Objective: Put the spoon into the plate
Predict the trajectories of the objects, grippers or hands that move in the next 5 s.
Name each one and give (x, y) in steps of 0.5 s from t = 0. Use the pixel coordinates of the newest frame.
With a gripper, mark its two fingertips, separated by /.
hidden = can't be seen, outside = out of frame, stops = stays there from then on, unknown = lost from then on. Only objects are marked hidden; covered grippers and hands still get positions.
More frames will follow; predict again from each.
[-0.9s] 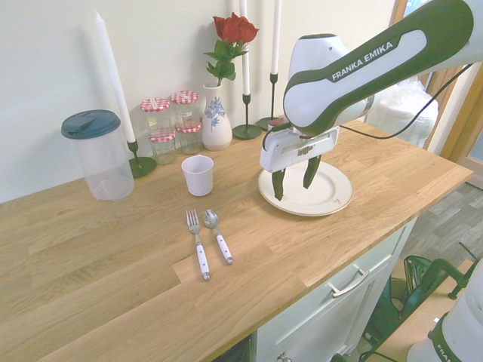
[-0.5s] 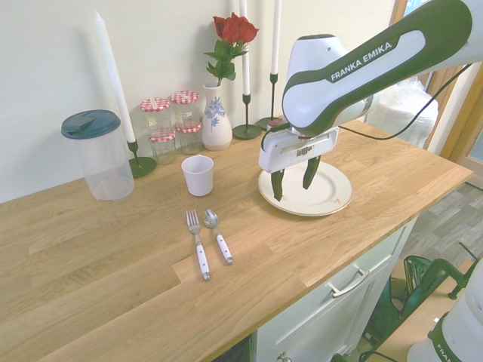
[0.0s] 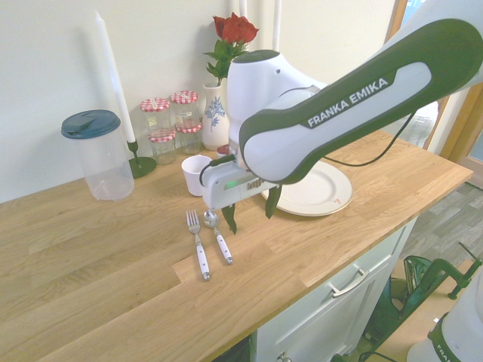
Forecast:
spoon with white handle: (218, 236) (219, 236) (220, 235) (220, 235) (220, 235) (220, 235) (230, 225) (253, 199) (276, 173) (285, 172) (294, 171)
robot gripper: (235, 234)/(269, 219) (229, 243)/(263, 228) (224, 253)/(257, 238) (223, 253)/(250, 241) (223, 252)/(240, 244) (224, 251)/(233, 246) (234, 240)/(240, 235) (258, 212)/(264, 207) (281, 183)/(288, 179) (290, 182)/(296, 179) (299, 181)/(305, 178)

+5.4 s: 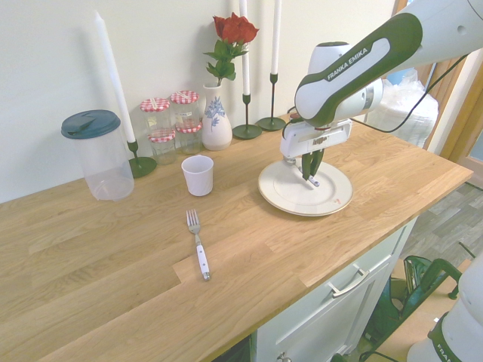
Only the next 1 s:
robot gripper: (306, 180)/(312, 178) (308, 184)/(317, 181) (309, 189)/(321, 184)

